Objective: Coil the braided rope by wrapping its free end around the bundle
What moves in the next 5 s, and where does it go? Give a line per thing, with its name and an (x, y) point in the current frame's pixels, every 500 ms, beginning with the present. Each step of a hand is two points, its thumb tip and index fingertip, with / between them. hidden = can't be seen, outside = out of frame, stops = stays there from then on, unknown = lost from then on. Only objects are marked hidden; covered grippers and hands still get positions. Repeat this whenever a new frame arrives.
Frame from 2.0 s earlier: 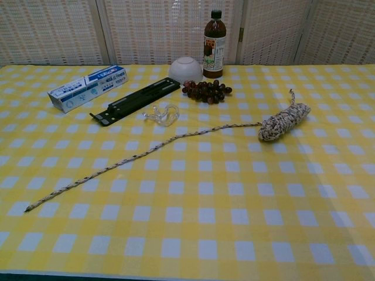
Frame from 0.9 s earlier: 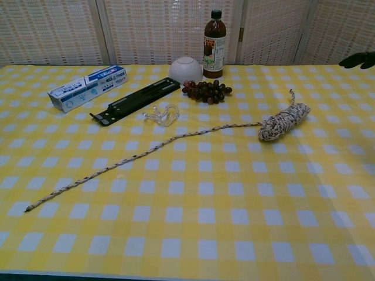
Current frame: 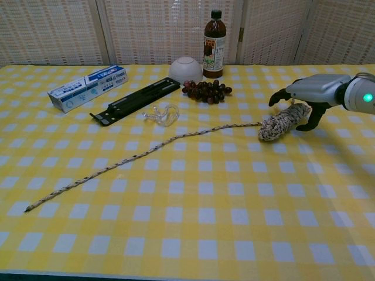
braided rope bundle: (275, 125) (277, 125) (275, 124) (271, 114) (270, 105) (274, 101) (278, 104) (282, 108) (285, 109) stops
left robot hand: outside outside outside outside outside (35, 180)/(50, 148) (57, 195)/(73, 164) (56, 194)/(67, 166) (57, 188)/(65, 171) (59, 186)/(66, 176) (62, 184)/(65, 178)
right robot hand: (296, 128)/(270, 105) (294, 126)/(279, 113) (293, 126)/(281, 114) (288, 119)/(277, 104) (287, 111)/(275, 94) (292, 108)/(279, 90) (296, 111)/(284, 93) (300, 114)/(287, 96) (302, 116)/(290, 97) (303, 116)/(291, 98) (304, 118)/(292, 100)

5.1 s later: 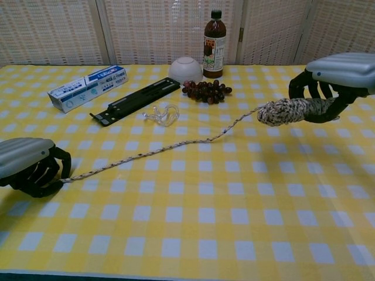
braided rope bundle: (288, 111) (288, 104) (272, 86) (209, 114) (159, 118) (142, 79) (168, 36) (206, 16) (226, 19) (211, 50) (178, 95)
left robot hand: (62, 183)/(64, 178) (63, 166)/(66, 161) (66, 113)/(68, 107) (107, 42)/(108, 35) (145, 7)/(148, 4) (130, 26)/(133, 18) (84, 95)/(88, 87) (63, 112)/(66, 106) (59, 110)/(61, 105) (75, 86)/(78, 80) (111, 42)/(114, 36)
right robot hand: (305, 118)/(292, 100) (306, 111)/(294, 93) (286, 98)/(274, 73) (225, 129)/(210, 96) (170, 135)/(161, 103) (141, 94)/(151, 69) (165, 49)/(182, 26) (199, 17)/(214, 0) (222, 16)/(235, 2) (213, 57)/(221, 28) (187, 116)/(186, 77)

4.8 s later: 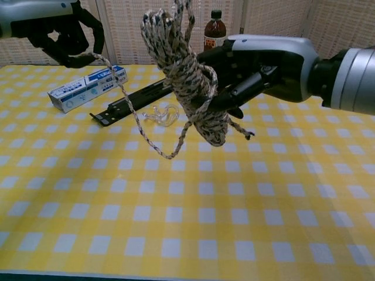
braided rope bundle: (185, 82) (166, 115) (141, 114) (149, 82) (184, 41) (207, 22) (209, 21) (185, 36) (151, 83) (140, 108) (121, 121)
left robot hand: (94, 58)/(97, 53) (137, 17)/(139, 11) (143, 21)/(146, 14) (118, 45)/(121, 38) (70, 68)/(73, 62) (48, 81)/(49, 75) (61, 85)/(62, 79) (83, 77)/(87, 71) (103, 54)/(107, 48) (112, 28)/(116, 23) (113, 33)/(117, 28)
right robot hand: (195, 103)/(194, 62) (176, 135)/(175, 100) (147, 132)/(151, 104) (148, 97)/(160, 79) (179, 46)/(196, 34) (203, 19)/(219, 8) (203, 18)/(217, 1) (185, 43)/(194, 12) (165, 105)/(159, 60) (157, 127)/(148, 90) (132, 141)/(124, 103)

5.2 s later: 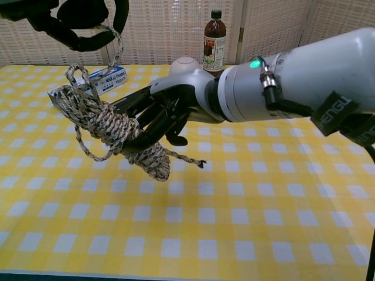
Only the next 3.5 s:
braided rope bundle: (112, 127) (110, 117) (121, 83) (135, 52) (144, 47) (153, 40) (163, 42) (188, 42)
left robot hand: (114, 35)/(117, 30) (124, 43)/(129, 39) (121, 54)/(125, 49) (109, 58)/(113, 53) (102, 58)/(105, 53) (99, 64)/(104, 57) (91, 82)/(118, 45) (64, 88)/(90, 36)
right robot hand: (121, 147)/(112, 109) (116, 132)/(116, 106) (114, 91)/(131, 76) (127, 59)/(149, 46) (135, 54)/(159, 38) (145, 44)/(168, 28) (159, 49)/(176, 26) (192, 55)/(197, 23)

